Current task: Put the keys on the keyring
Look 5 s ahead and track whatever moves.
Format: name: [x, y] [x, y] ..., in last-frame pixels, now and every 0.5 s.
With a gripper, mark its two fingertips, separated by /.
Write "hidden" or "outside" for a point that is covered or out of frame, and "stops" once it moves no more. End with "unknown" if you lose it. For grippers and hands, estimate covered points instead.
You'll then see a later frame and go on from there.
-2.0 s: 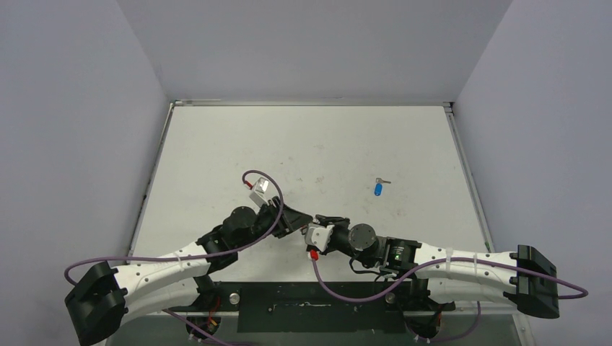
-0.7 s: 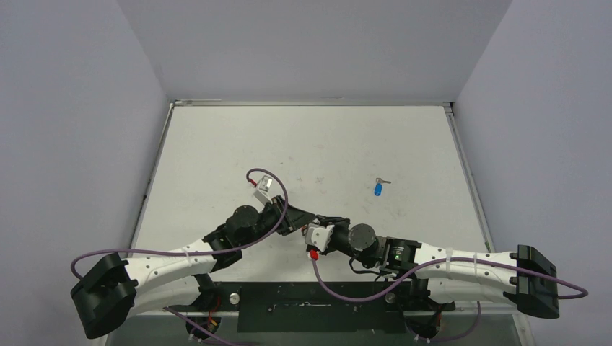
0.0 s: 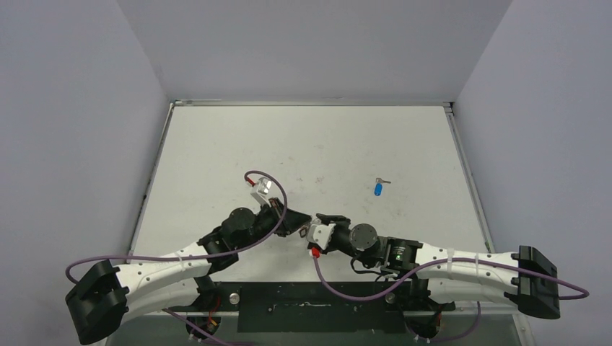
metal keyring with red handle: [313, 229] [314, 237] [316, 245] [317, 251] [315, 250] [315, 251] [314, 253] [314, 253] [309, 253] stops
key with green tag: [304, 231] [315, 241] [327, 251] [323, 267] [321, 264] [323, 267] [321, 268] [321, 269] [309, 267] [297, 266] [302, 270]
robot's left gripper: [309, 215]/[310, 215] [300, 219]/[301, 219] [306, 237]/[307, 239] [308, 240]/[308, 242] [304, 244]/[304, 246] [303, 244]/[304, 245] [303, 243]/[304, 245] [302, 242]/[304, 246] [294, 240]/[297, 249] [299, 240]/[300, 246] [301, 238]/[303, 244]
robot's right gripper: [312, 225]/[315, 215] [316, 224]/[326, 201] [316, 223]/[321, 207] [315, 229]/[316, 222] [312, 235]/[314, 223] [306, 242]/[306, 229] [304, 249]/[303, 240] [303, 246]/[303, 244] [306, 243]/[306, 241] stops

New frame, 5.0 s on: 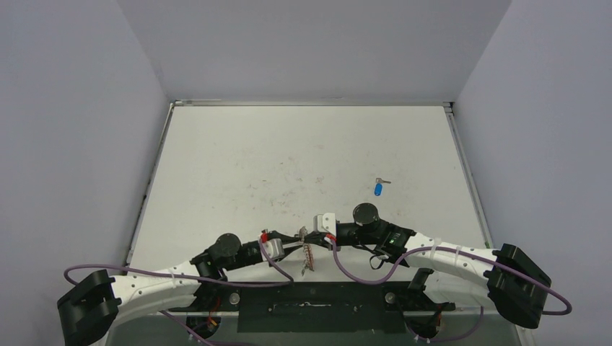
metal keyring with red handle: [307, 251] [308, 251] [309, 251] [309, 251] [308, 251] [307, 247] [308, 237] [312, 227] [312, 222] stops
key with green tag: [304, 271] [306, 271] [306, 272] [308, 272] [306, 271] [301, 269] [306, 258] [317, 246] [314, 239] [309, 233] [304, 236]
robot's left gripper: [301, 238]/[303, 244] [303, 239]/[304, 242] [298, 234]/[300, 242] [300, 239]/[302, 246] [304, 238]/[305, 242] [305, 239]/[305, 241] [300, 231]/[301, 233] [301, 212]/[302, 213] [305, 206]/[306, 208] stops
robot's right gripper: [304, 240]/[304, 238] [304, 240]/[304, 238] [305, 241]/[305, 239] [305, 241]/[305, 239] [306, 241]/[305, 239] [306, 244]/[306, 235] [304, 230]/[313, 197] [344, 179]/[371, 173] [375, 174]/[383, 178] [374, 178]/[381, 181] [376, 180]/[383, 183]

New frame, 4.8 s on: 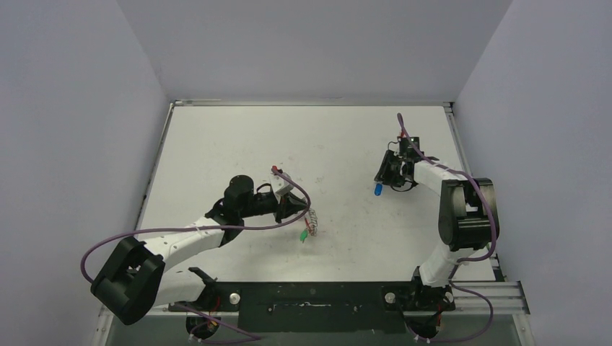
metal keyring with red handle: [311, 221] [311, 221] [314, 219] [313, 219] [310, 226] stops
key with green tag: [304, 236] [304, 237] [313, 234] [313, 234] [312, 241] [308, 246] [305, 249] [306, 250] [306, 250] [309, 248] [314, 246]
key with blue tag: [381, 186] [381, 186] [379, 187] [367, 184] [340, 197] [324, 213] [314, 222] stops
robot's left gripper: [306, 203]/[307, 205] [307, 203]/[307, 205] [307, 202]/[308, 204] [305, 204]/[305, 206] [302, 212]/[303, 214] [304, 216]/[304, 218] stops
robot's right gripper: [376, 180]/[383, 183] [376, 180]/[383, 183] [379, 181]/[380, 182] [367, 176]/[369, 176] [338, 197]/[339, 196] [324, 212]/[325, 211] [311, 217]/[312, 216] [307, 217]/[308, 216] [309, 215]/[310, 213] stops

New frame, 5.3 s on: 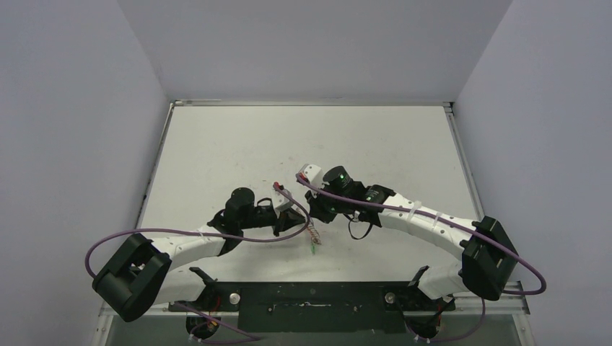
robot's left gripper: [305, 218]/[305, 220] [304, 216]/[305, 218] [304, 216]/[304, 218] [304, 216]/[304, 218] [303, 216]/[304, 218] [303, 217]/[303, 219] [301, 219]/[302, 221] [297, 227]/[298, 229] stops
robot's right gripper: [310, 214]/[311, 213] [310, 216]/[311, 215] [309, 216]/[310, 215] [308, 215]/[309, 213] [308, 213]/[309, 212] [306, 216]/[308, 213] [308, 216]/[320, 198] [306, 232]/[308, 211] [301, 233]/[300, 223] [301, 227]/[300, 217] [302, 223]/[301, 213]

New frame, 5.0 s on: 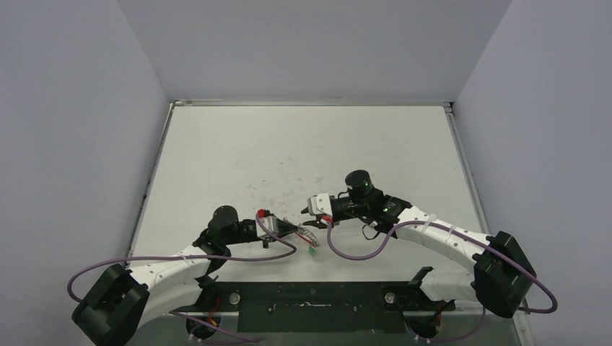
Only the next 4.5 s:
metal keyring with red handle: [304, 235] [303, 237] [301, 239] [301, 237] [305, 235] [310, 244] [312, 250] stops
key with green tag: [312, 250] [306, 254] [300, 258] [298, 258] [302, 255] [304, 264] [307, 272] [309, 274] [306, 269] [308, 269]
robot's left gripper: [298, 227]/[298, 229] [298, 227]/[298, 229] [298, 227]/[298, 229] [297, 224]/[298, 228] [291, 209]/[296, 222] [291, 215]/[294, 226] [294, 226]/[297, 237] [293, 227]/[297, 240] [294, 234]/[296, 241] [299, 232]/[301, 236]
robot's right gripper: [303, 222]/[301, 213] [302, 224]/[300, 216] [299, 229]/[297, 224] [299, 227]/[298, 225] [299, 215]/[299, 213] [306, 236]/[306, 234] [308, 243]/[308, 242] [303, 239]/[303, 237] stops

